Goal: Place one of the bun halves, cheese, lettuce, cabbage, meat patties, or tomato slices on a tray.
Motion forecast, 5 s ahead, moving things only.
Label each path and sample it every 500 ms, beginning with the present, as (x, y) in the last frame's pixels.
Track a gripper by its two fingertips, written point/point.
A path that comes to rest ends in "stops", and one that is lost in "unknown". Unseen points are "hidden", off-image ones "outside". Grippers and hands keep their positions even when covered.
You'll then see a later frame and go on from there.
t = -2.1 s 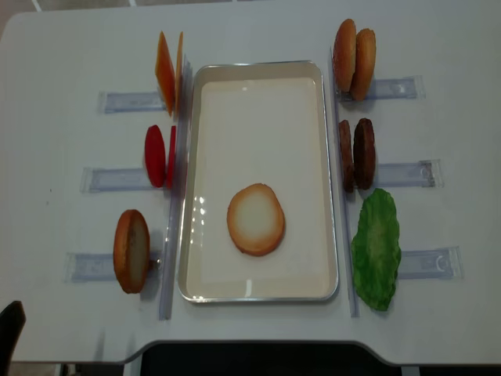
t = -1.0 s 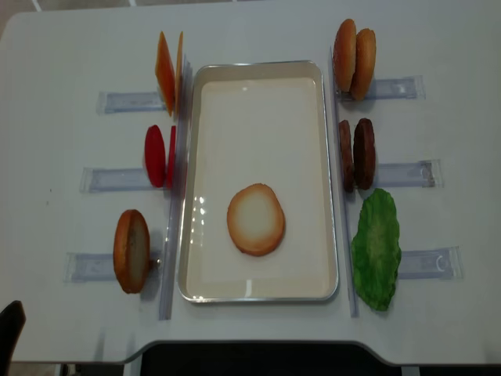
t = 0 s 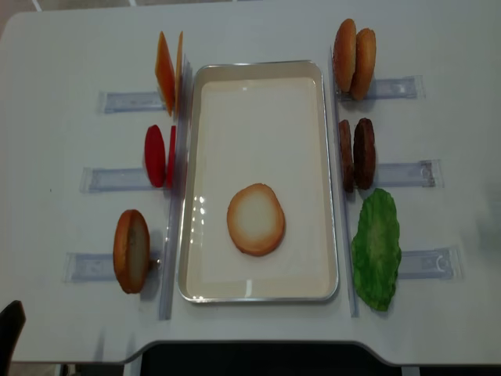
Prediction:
green lettuce leaf: (379, 247) (379, 247) (379, 247) (379, 247) (379, 247) (379, 247) (379, 247) (378, 247) (376, 242) (375, 226) (351, 210)
right gripper: outside outside (443, 160)/(479, 160) (416, 185)/(455, 183) (389, 211)/(431, 207) (374, 233)/(418, 228) (375, 251)/(416, 247) (372, 239)/(401, 237) (380, 226)/(388, 225) (381, 203)/(389, 202) (360, 188)/(367, 188)

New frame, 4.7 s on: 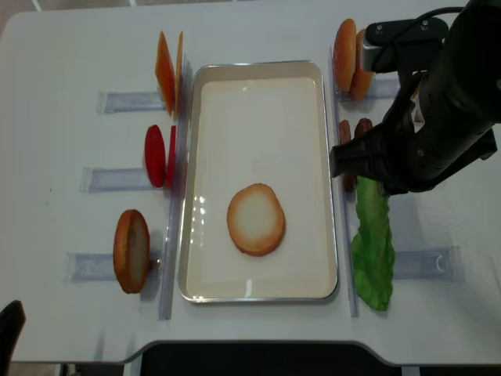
green lettuce leaf: (375, 219) (331, 203) (270, 192) (226, 188) (224, 191) (232, 197) (239, 203) (244, 208) (245, 211) (246, 211) (255, 217)
right gripper: (381, 193)/(389, 193) (343, 184)/(350, 185) (282, 176)/(288, 179) (235, 174)/(240, 178) (232, 178)/(237, 181) (241, 182)/(245, 185) (249, 186)/(254, 188) (256, 191)/(260, 193) (258, 193)/(262, 196) (257, 194)/(264, 196) (259, 195)/(276, 196)

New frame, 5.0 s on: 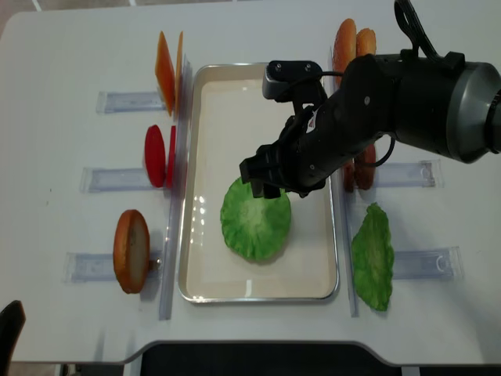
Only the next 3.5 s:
right gripper: (257, 196)/(272, 197) (288, 187)/(324, 182) (313, 145)/(355, 134) (407, 96)/(442, 86) (470, 63)/(499, 53) outside outside outside

